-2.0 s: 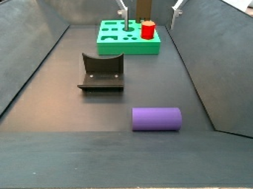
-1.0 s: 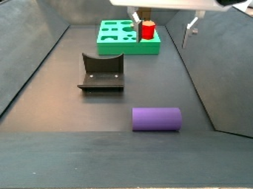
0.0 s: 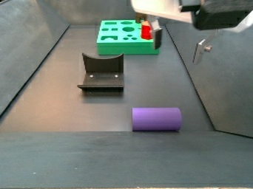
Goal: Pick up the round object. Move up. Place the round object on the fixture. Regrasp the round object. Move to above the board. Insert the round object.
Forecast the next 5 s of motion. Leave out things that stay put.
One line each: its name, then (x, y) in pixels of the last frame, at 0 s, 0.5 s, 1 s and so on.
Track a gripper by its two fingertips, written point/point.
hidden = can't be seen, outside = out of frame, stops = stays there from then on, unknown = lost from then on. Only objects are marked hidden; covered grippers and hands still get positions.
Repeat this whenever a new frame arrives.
purple cylinder: (157, 119) (157, 119) (157, 119) (157, 119) (157, 119) (157, 119) (157, 119) (157, 119) (157, 119) (155, 111) (156, 108)
gripper: (158, 48)/(193, 61) (163, 54)/(197, 69) (163, 67)/(194, 87) (162, 68)/(193, 89) (160, 77)/(185, 99) (158, 89)/(179, 113) (158, 95)/(176, 119) (156, 104)/(170, 129) (158, 103)/(167, 128) (158, 103)/(165, 127) (161, 109)/(165, 120)

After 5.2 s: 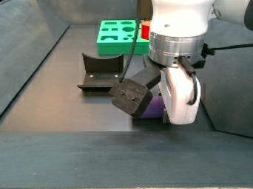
purple cylinder: (157, 107) (158, 102) (159, 94) (160, 79) (158, 56) (145, 28) (128, 5) (113, 4) (100, 6) (97, 19) (100, 21)
gripper: (162, 107)/(165, 118) (163, 107)/(167, 118) (165, 95)/(170, 106) (167, 83)/(173, 94) (173, 62)/(180, 73) (163, 37)/(172, 45) (133, 11)/(144, 16) (115, 1)/(128, 6) (101, 10)/(116, 13) (92, 17)/(107, 21) (93, 17)/(108, 18)

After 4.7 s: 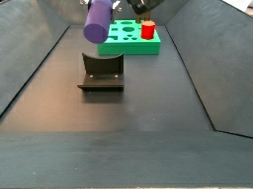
purple cylinder: (98, 21) (101, 22) (102, 42) (104, 59) (104, 62) (104, 66) stops
gripper: (92, 17)/(108, 20) (93, 17)/(108, 18) (95, 31)/(110, 31) (96, 56)/(109, 56) (96, 60)/(108, 60) (87, 58)/(115, 58) (83, 39)/(114, 39) (81, 16)/(113, 15) (83, 5)/(116, 3) (83, 8)/(116, 4) (83, 9)/(116, 5)

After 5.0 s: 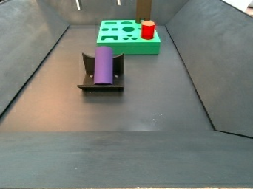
purple cylinder: (104, 66) (104, 66) (104, 66) (104, 66) (104, 66) (104, 66) (104, 66) (103, 64) (103, 51) (103, 28) (104, 10)
gripper: (83, 9)/(116, 5) (83, 7)/(117, 5) (82, 5)/(118, 4) (83, 9)/(118, 7) (88, 36)/(120, 34) (90, 57)/(119, 55) (90, 64)/(118, 62) (98, 63)/(110, 62) (97, 49)/(111, 48) (97, 29)/(112, 28) (96, 3)/(113, 2)

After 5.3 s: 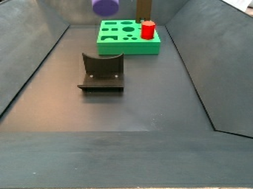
purple cylinder: (105, 0) hidden hidden hidden hidden hidden hidden hidden (127, 12) (127, 14) (129, 16)
gripper: outside outside outside outside outside outside outside outside (121, 5)/(131, 5) (122, 11)/(131, 12) (124, 11)/(133, 11)

